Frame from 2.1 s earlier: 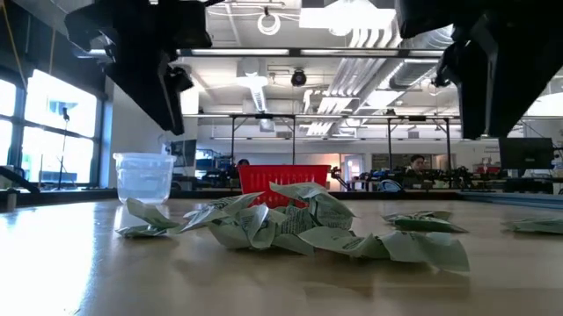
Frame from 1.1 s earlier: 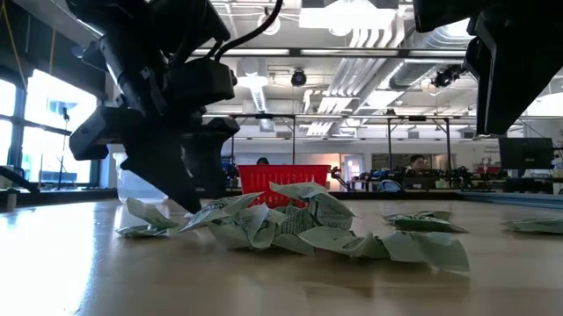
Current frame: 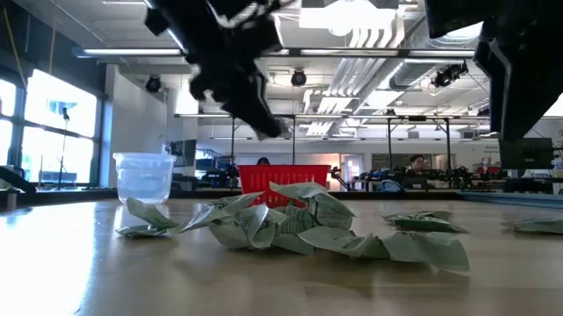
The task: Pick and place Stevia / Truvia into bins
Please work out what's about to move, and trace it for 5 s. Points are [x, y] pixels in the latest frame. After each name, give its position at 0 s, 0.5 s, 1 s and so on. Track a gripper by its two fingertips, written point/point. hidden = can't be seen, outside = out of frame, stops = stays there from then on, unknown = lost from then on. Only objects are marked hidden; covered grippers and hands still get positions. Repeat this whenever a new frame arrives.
green sweetener packet: [537, 226] [537, 226] [537, 226] [536, 225] [533, 224] [376, 132] hidden hidden hidden hidden hidden
green sweetener packet: [148, 220] [148, 220] [148, 220] [148, 220] [148, 220] [148, 220] [148, 220] [148, 220] [148, 220] [186, 184] [250, 124]
robot's left gripper: [278, 140]/[277, 140] [248, 137]/[239, 133] [210, 128]/[200, 125] [193, 134]/[182, 132] [189, 136]/[180, 134] [160, 134]/[146, 133] [115, 131]/[100, 125] [160, 136]/[107, 132] [178, 184]/[101, 185] [191, 220]/[160, 230] [255, 122]/[254, 123]
robot's right gripper: [508, 140]/[496, 134] [559, 154]/[510, 143] [545, 220]/[523, 203] outside/[519, 219] outside/[544, 241] [371, 140]/[371, 140] [290, 133]/[302, 142] [362, 93]/[369, 110] [419, 126]/[418, 124] [420, 142]/[421, 136] [431, 130]/[433, 125]

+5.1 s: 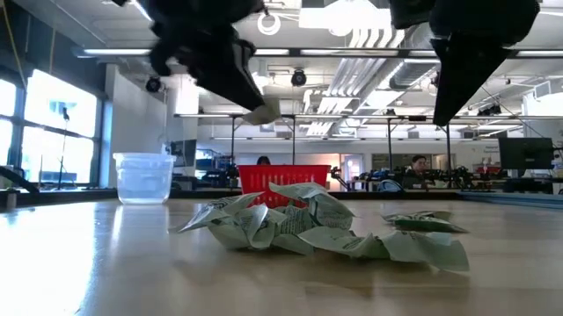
green sweetener packet: [418, 217] [418, 217] [418, 217] [399, 208] [380, 200] [361, 191] [367, 202] [373, 212] [364, 159] hidden hidden
robot's left gripper: [268, 114]/[268, 115] [259, 143]/[254, 148] [169, 161]/[163, 161] [148, 163]/[143, 164] [145, 164]/[141, 165] [148, 163]/[145, 163] [131, 158]/[125, 158] [130, 158]/[123, 159] [131, 157]/[124, 158] [144, 152]/[138, 153] [232, 130]/[222, 130]
robot's right gripper: [435, 125]/[439, 120] [484, 184]/[464, 183] [440, 214]/[418, 207] [405, 216]/[386, 213] [405, 216]/[401, 217] [289, 123]/[289, 123] [357, 152]/[356, 159] [374, 221]/[371, 217] [377, 194]/[377, 194] [288, 135]/[294, 138] [373, 135]/[377, 136]

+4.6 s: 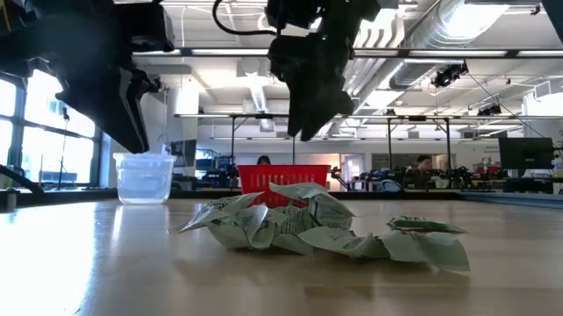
green sweetener packet: [290, 209] [290, 209] [290, 209] [290, 209] [308, 164] hidden hidden hidden hidden hidden hidden
robot's left gripper: [149, 150]/[143, 151] [247, 143]/[237, 143] [311, 175]/[300, 177] [325, 229]/[322, 238] [312, 166]/[312, 168] [284, 164]/[285, 167] [223, 125]/[222, 129] [167, 141]/[164, 146] [130, 148]/[128, 149] [175, 142]/[165, 127] [215, 139]/[207, 115]
robot's right gripper: [290, 134]/[300, 141] [409, 140]/[410, 138] [512, 154]/[523, 150] [489, 155]/[502, 150] [484, 155]/[495, 148] [443, 148]/[431, 154] [438, 216]/[411, 212] [430, 247]/[419, 243] [307, 128]/[308, 128] [279, 132]/[299, 145] [369, 137]/[394, 145]

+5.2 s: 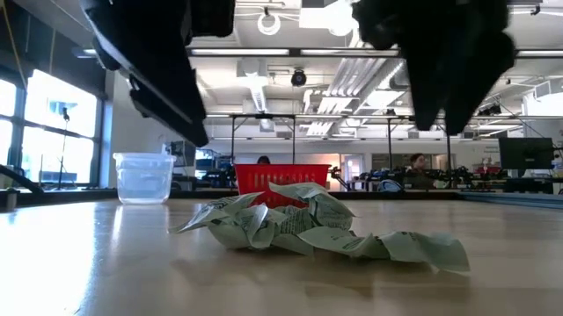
green sweetener packet: [217, 212] [201, 200] [185, 188] [185, 151] [256, 120] hidden hidden hidden hidden hidden hidden
green sweetener packet: [424, 249] [424, 249] [424, 249] [424, 249] [424, 249] [424, 249] [412, 246] [397, 242] [338, 170] [282, 99] hidden
green sweetener packet: [244, 229] [221, 228] [198, 227] [178, 233] [176, 241] stops
green sweetener packet: [251, 223] [237, 224] [222, 225] [211, 226] stops
green sweetener packet: [344, 242] [344, 242] [344, 242] [344, 242] [344, 242] [344, 242] [340, 239] [335, 236] [349, 231] [363, 227] [363, 227]
green sweetener packet: [280, 221] [275, 221] [271, 221] [267, 221] [267, 221] [267, 221] [266, 220] [264, 220] [258, 218] [252, 216] [252, 216]
green sweetener packet: [290, 232] [290, 232] [289, 232] [289, 232] [289, 232] [289, 232] [284, 230] [277, 229] [281, 223] [287, 217] [287, 217]
green sweetener packet: [318, 204] [317, 203] [315, 202] [313, 201] [313, 201] [313, 201] [307, 200] [299, 199] [306, 200] [315, 201] [315, 201]
robot's left gripper: [208, 148]/[208, 121] [206, 218]/[243, 193] [204, 230]/[224, 221] [197, 154]/[200, 151] [283, 120]/[287, 116] [218, 126]/[219, 118] [125, 102]/[117, 93] [81, 97]/[74, 88] [86, 97]/[80, 89] [79, 96]/[71, 88] [95, 90]/[86, 77]
robot's right gripper: [417, 131]/[445, 139] [489, 131]/[502, 127] [529, 124]/[536, 122] [526, 123]/[539, 121] outside [538, 156]/[474, 171] [513, 236]/[395, 208] [440, 273]/[364, 249] [407, 199]/[405, 198] [292, 123]/[292, 123] [311, 133]/[311, 136]

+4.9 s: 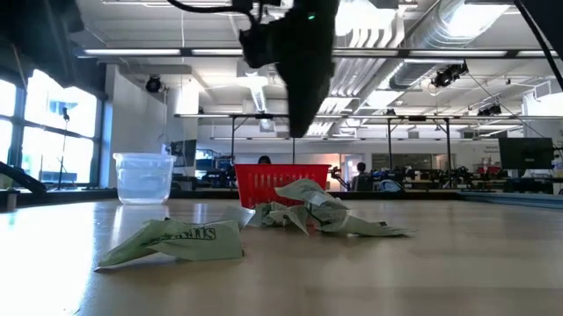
green sweetener packet: [176, 241] [176, 241] [176, 241] [173, 232] [211, 105] [230, 38] hidden hidden hidden hidden hidden
green sweetener packet: [211, 226] [211, 226] [211, 226] [210, 226] [187, 221] [175, 219] [175, 219] [175, 215] [177, 166] [203, 129] [268, 126]
robot's left gripper: [78, 88]/[67, 77] [173, 138]/[185, 81] [121, 229]/[149, 187] [144, 265]/[160, 264] [98, 214]/[96, 215] [265, 77]/[266, 75] [239, 120]/[247, 108] [173, 176]/[140, 175] [185, 232]/[162, 240] [220, 97]/[219, 95] [261, 136]/[266, 127]
robot's right gripper: [291, 136]/[296, 139] [418, 92]/[396, 93] [450, 71]/[441, 68] [448, 72]/[441, 66] [474, 63]/[463, 59] outside outside outside outside [482, 76]/[485, 71] [500, 79]/[496, 81]

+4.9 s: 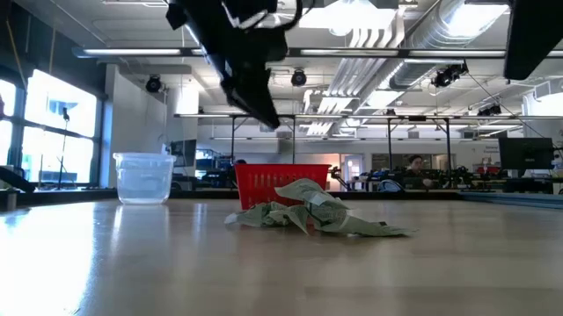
green sweetener packet: [363, 227] [363, 227] [362, 227] [366, 226] [390, 220] [368, 118] hidden hidden hidden hidden hidden
green sweetener packet: [252, 216] [252, 216] [252, 216] [252, 216] [252, 216] [252, 216] [252, 216] [251, 216] [239, 214] [222, 211] hidden
robot's left gripper: [276, 128]/[278, 125] [192, 66]/[183, 38] [61, 80]/[50, 50] [46, 74]/[36, 41] [46, 75]/[36, 42] [64, 73]/[54, 43] [135, 103]/[128, 75] [225, 204]/[252, 187] [242, 225]/[255, 221] [217, 131]/[218, 127] [275, 125]/[289, 114]
robot's right gripper: [512, 77]/[510, 77] [441, 132]/[424, 126] [412, 200]/[370, 194] [394, 249]/[362, 237] [402, 236]/[402, 236] [316, 121]/[319, 122] [319, 104]/[335, 117] [421, 90]/[436, 99] [422, 90]/[438, 98] [434, 95]/[448, 98] [474, 70]/[470, 94]

